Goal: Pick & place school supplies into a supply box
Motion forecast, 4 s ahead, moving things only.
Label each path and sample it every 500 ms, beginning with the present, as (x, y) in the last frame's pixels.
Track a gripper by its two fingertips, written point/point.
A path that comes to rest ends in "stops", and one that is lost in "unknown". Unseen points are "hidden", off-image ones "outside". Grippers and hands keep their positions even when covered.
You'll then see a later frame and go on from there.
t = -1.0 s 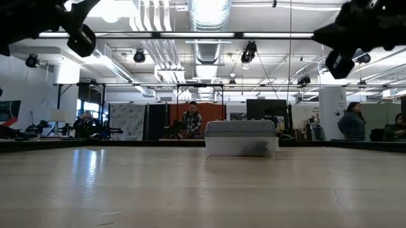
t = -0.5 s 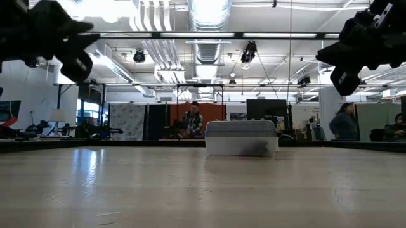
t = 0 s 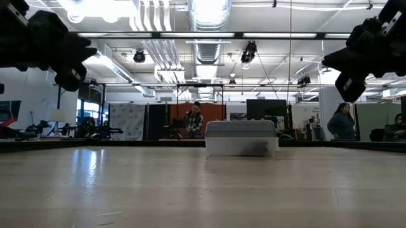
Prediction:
robot's left gripper: (95, 59)/(92, 55) (102, 64)/(100, 59) (104, 78)/(102, 74) (102, 103)/(100, 100) (97, 121)/(96, 119) (95, 127)/(93, 125) stops
robot's right gripper: (324, 62)/(323, 64) (325, 50)/(324, 51) stops

